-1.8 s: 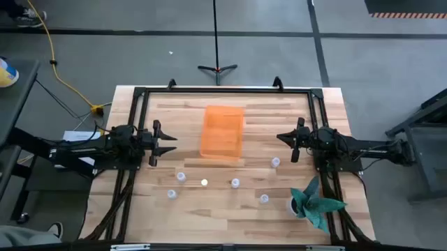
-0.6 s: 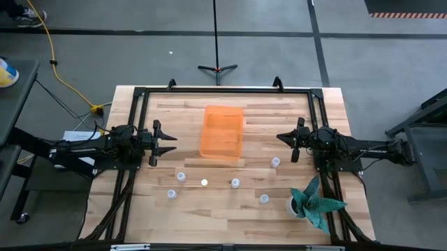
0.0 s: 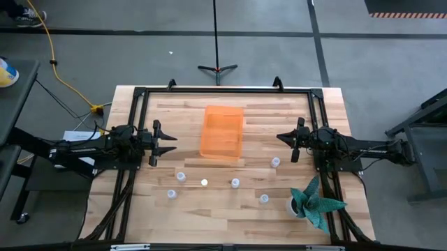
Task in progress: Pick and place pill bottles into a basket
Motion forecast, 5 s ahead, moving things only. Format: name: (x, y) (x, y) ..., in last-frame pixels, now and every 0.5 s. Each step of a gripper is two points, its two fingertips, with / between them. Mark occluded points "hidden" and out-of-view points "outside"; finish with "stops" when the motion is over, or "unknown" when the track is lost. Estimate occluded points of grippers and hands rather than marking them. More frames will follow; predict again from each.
white pill bottle: (275, 162) (275, 162) (275, 162) (275, 162) (275, 162) (275, 162) (275, 162) (275, 162) (275, 162) (275, 162) (264, 155)
robot's right gripper: (276, 136)/(276, 136) (276, 136)/(276, 136) (276, 136)/(276, 136) (276, 136)/(277, 136) (277, 133)/(277, 132) (270, 142)/(271, 132) (267, 153)/(267, 141) (269, 164)/(268, 152) (274, 168)/(274, 157) (274, 167)/(275, 158) (267, 164)/(267, 158)

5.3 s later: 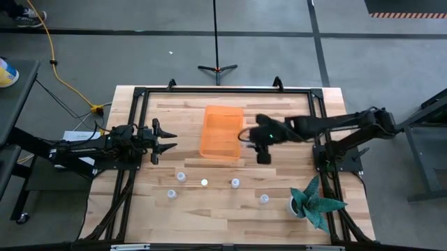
white pill bottle: (249, 144) (230, 141) (231, 148) (233, 151) (234, 152) hidden (234, 152) stops
robot's right gripper: (246, 146)/(246, 139) (233, 144)/(232, 138) (234, 153)/(232, 147) (234, 155)/(232, 147) (230, 146)/(228, 137) (250, 176)/(250, 167) (257, 199)/(258, 187) (264, 204)/(266, 192) (262, 205)/(263, 194) (265, 202)/(265, 195) (262, 197)/(261, 191)

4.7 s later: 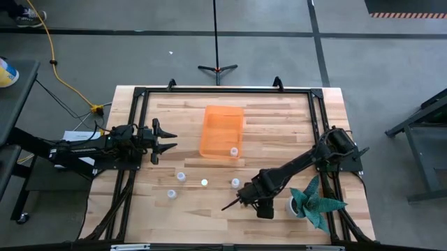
robot's right gripper: (265, 201)/(265, 195) (251, 182)/(250, 176) (232, 139)/(231, 134) (233, 140)/(232, 135) (235, 142)/(234, 137) (235, 142)/(233, 137) (237, 145)/(236, 139) (237, 140)/(236, 132) (228, 155)/(226, 148) (231, 181)/(230, 175) (232, 185)/(230, 177)

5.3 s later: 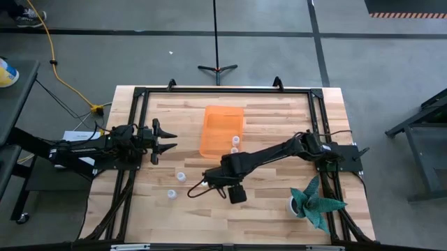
robot's right gripper: (234, 188)/(231, 177) (238, 188)/(236, 177) (237, 188)/(235, 178) (235, 185)/(234, 179) (221, 157)/(219, 151) (229, 125)/(228, 120) (230, 125)/(229, 120) (232, 125)/(232, 120) (224, 124)/(224, 119) (224, 129)/(224, 125) (224, 131)/(224, 122)

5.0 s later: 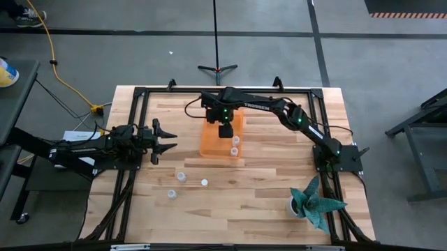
robot's left gripper: (177, 136)/(177, 145) (177, 136)/(177, 144) (177, 136)/(177, 144) (177, 136)/(177, 144) (177, 136)/(177, 144) (177, 134)/(177, 143) (163, 125)/(159, 142) (169, 130)/(163, 145) (191, 143)/(189, 155) (178, 157)/(184, 164) (178, 165)/(182, 176)
robot's right gripper: (224, 131)/(224, 122) (222, 113)/(222, 105) (232, 134)/(232, 133) (268, 128)/(268, 128) (279, 134)/(279, 134) stops

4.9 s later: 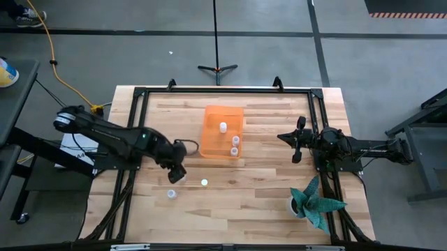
white pill bottle: (181, 177) hidden hidden hidden hidden hidden hidden (213, 144) hidden hidden (213, 144)
robot's left gripper: (178, 163)/(183, 174) (183, 167)/(185, 179) (183, 169)/(184, 181) (182, 169)/(184, 182) (182, 171)/(183, 180) (188, 164)/(188, 173) (214, 137)/(214, 146) (215, 137)/(215, 145) (214, 140)/(214, 149) (212, 131)/(212, 141) (189, 151)/(193, 160)

